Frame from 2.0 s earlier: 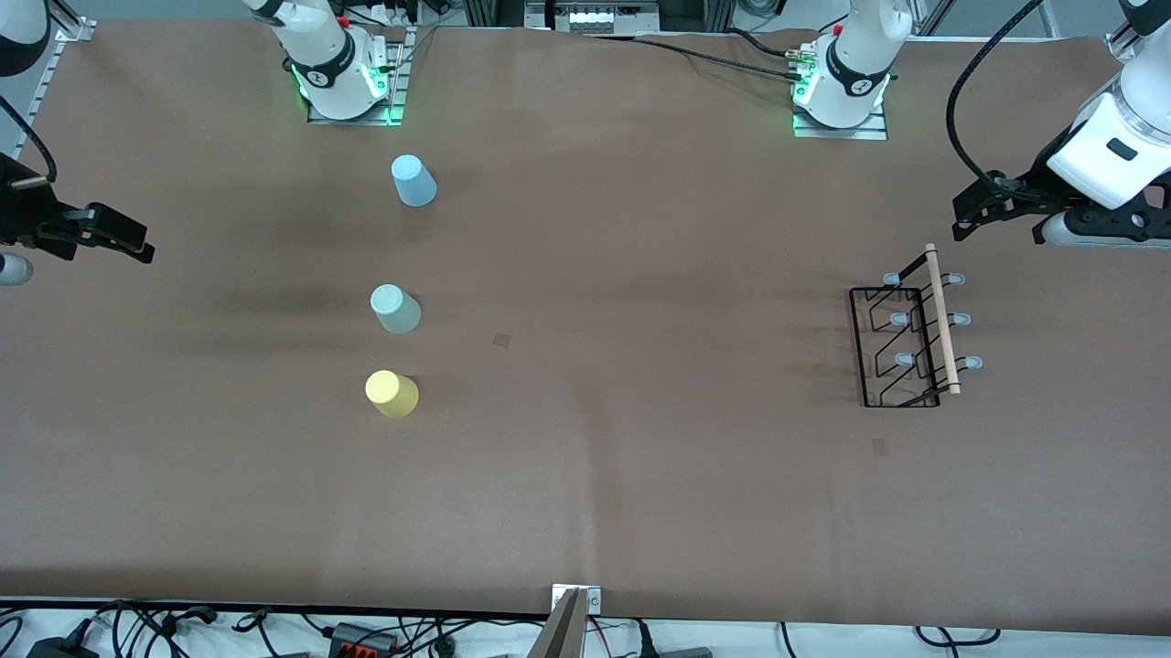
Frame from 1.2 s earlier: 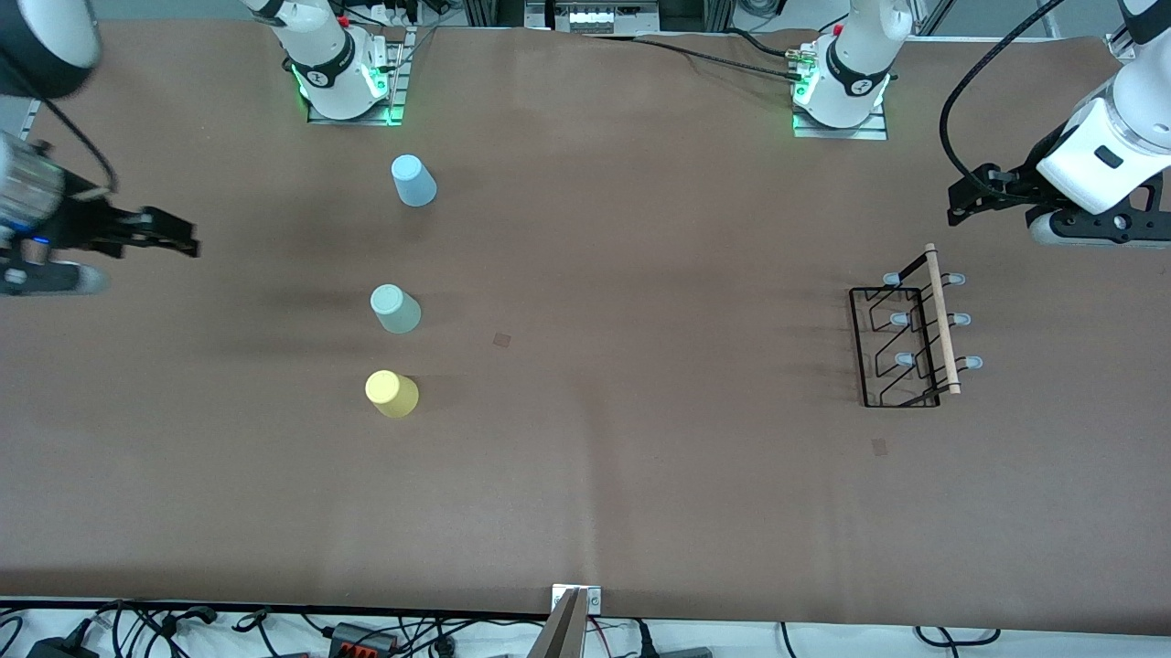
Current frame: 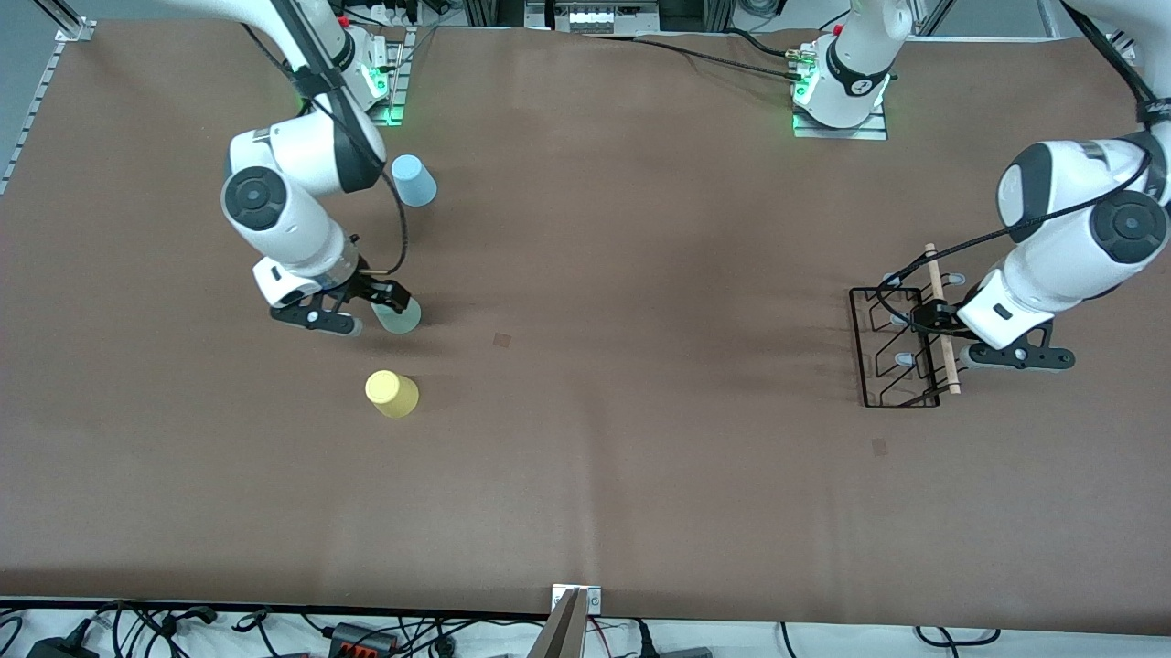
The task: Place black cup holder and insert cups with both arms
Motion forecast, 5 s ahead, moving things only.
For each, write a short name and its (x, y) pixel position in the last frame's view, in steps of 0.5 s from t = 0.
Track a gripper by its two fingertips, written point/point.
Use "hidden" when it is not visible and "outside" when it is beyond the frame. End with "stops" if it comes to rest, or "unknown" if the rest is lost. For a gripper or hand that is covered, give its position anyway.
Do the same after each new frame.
black wire cup holder with wooden handle: (909, 336) (909, 336) (909, 336) (911, 336) (907, 334) (807, 331) (711, 327) (620, 329) (576, 322) (569, 323) (564, 324)
pale green cup: (395, 309) (395, 309) (395, 309) (395, 309) (395, 309) (395, 309) (393, 311) (393, 313) (391, 312) (382, 300) (389, 283)
robot's left gripper: (922, 332)/(980, 336) (921, 330)/(962, 332) (934, 322)/(952, 323) (936, 321)/(946, 322) (940, 319)/(950, 320) (851, 305)/(862, 306) (712, 291)/(722, 292) (622, 300)/(631, 300) (572, 289)/(581, 289) (564, 297)/(601, 300) (620, 305)/(679, 307)
robot's right gripper: (348, 300)/(397, 309) (357, 297)/(405, 307) (361, 295)/(408, 304) (367, 292)/(412, 301) (369, 296)/(414, 305) (368, 297)/(413, 306) (376, 301)/(407, 307) (374, 301)/(405, 307) (372, 300)/(404, 306) (370, 297)/(401, 304) (349, 269)/(383, 277)

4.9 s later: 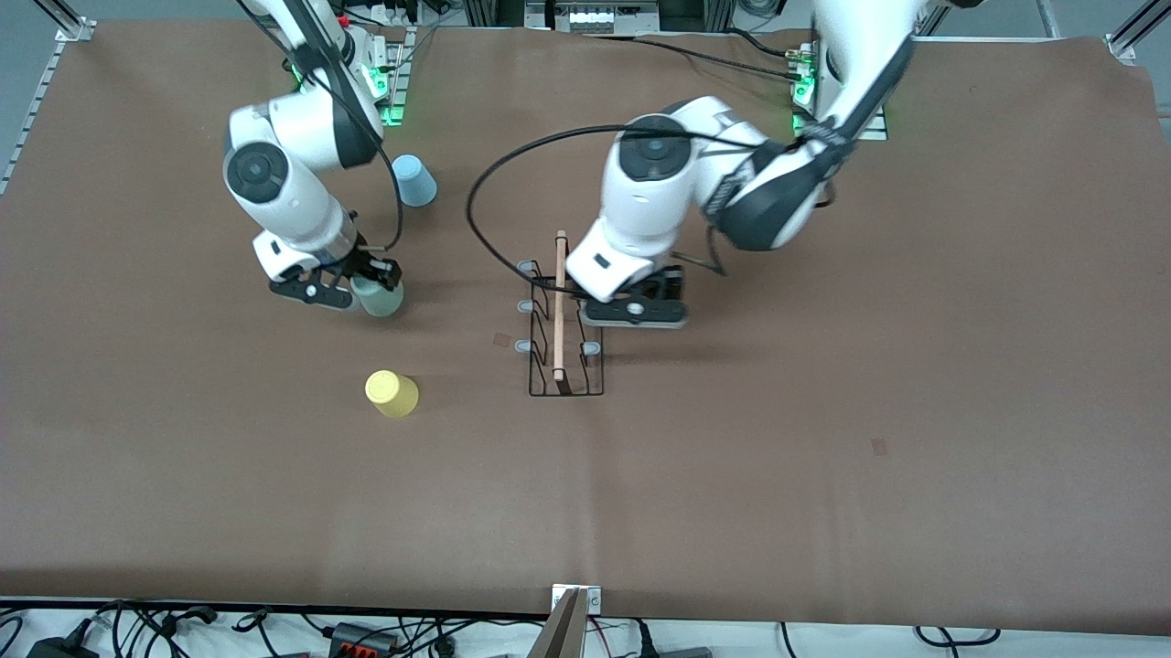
pale green cup: (375, 291) (444, 254) (502, 232) (515, 244) (519, 252) (528, 268) stops
robot's left gripper: (593, 304)/(651, 306) (733, 315)/(799, 321) (871, 320)/(944, 337) (938, 285)/(1015, 298) (975, 229)/(1053, 241) (981, 222)/(1057, 234) (973, 222)/(1049, 234) (973, 219)/(1048, 232) stops
robot's right gripper: (356, 279)/(389, 286) (398, 225)/(431, 238) (488, 216)/(519, 232) (499, 227)/(529, 242) (503, 233)/(533, 248) (501, 240)/(534, 257) (433, 271)/(479, 288) (324, 337)/(375, 336) (338, 379)/(388, 374) (349, 387)/(399, 381) (360, 391)/(409, 384)

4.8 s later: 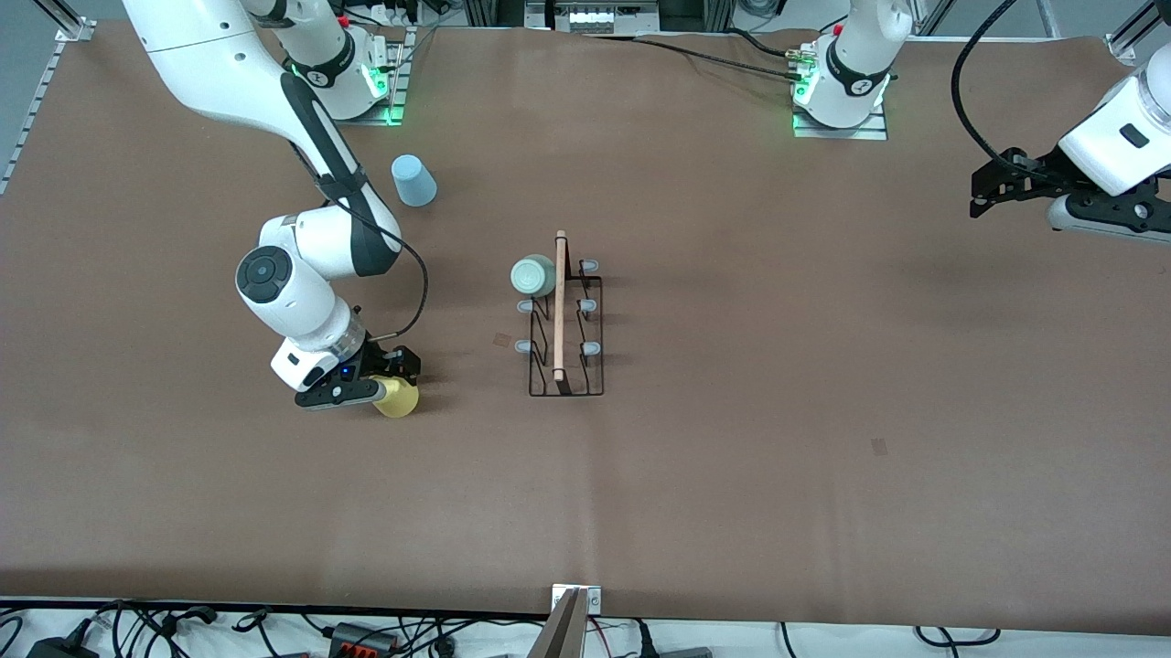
yellow cup: (392, 393) (389, 398) (411, 386) (450, 361) (488, 337) (508, 335) (518, 343) (528, 352) stops
robot's right gripper: (363, 390)/(411, 382) (362, 393)/(402, 387) (366, 398)/(401, 393) (426, 339)/(461, 345) (476, 316)/(511, 323) (486, 325)/(521, 332) (488, 329)/(530, 337) (379, 321)/(432, 335) (121, 275)/(183, 283) (12, 208)/(85, 223) (22, 208)/(95, 222)

